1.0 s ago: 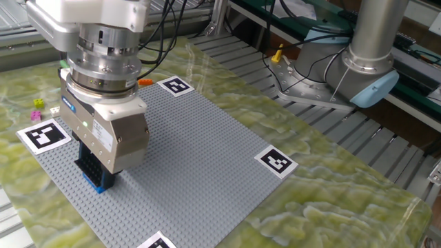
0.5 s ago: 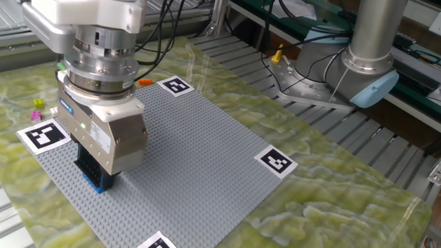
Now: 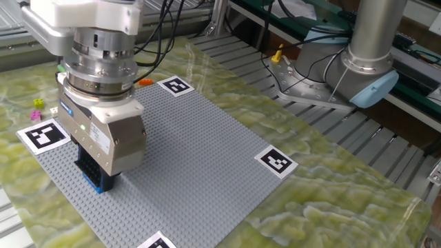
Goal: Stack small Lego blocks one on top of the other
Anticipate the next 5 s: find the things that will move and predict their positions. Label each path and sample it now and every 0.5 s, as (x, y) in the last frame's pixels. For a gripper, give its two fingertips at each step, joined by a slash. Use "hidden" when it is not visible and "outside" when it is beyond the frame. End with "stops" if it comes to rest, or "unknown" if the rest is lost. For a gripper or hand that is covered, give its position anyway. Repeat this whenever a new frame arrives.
robot gripper: (84, 165)/(107, 188) (83, 161)/(114, 183) (74, 155)/(119, 187) (76, 145)/(122, 180) (95, 148)/(133, 182) (99, 154)/(135, 191) (95, 162)/(130, 200) (94, 166)/(127, 205) (94, 167)/(123, 204) (95, 165)/(129, 203) (95, 158)/(131, 194)

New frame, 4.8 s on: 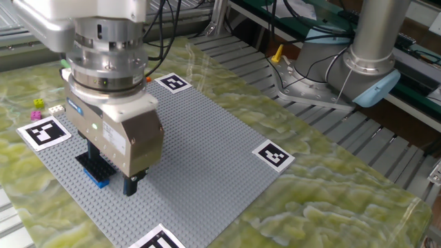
robot gripper: (94, 159)/(130, 195) (97, 157)/(133, 193) (100, 157)/(136, 193) (96, 160)/(131, 197) (94, 159)/(128, 196) (93, 151)/(127, 188) (89, 141)/(123, 177) (70, 131)/(102, 169) (67, 126)/(100, 164) (67, 127)/(100, 166) (66, 130)/(98, 169)

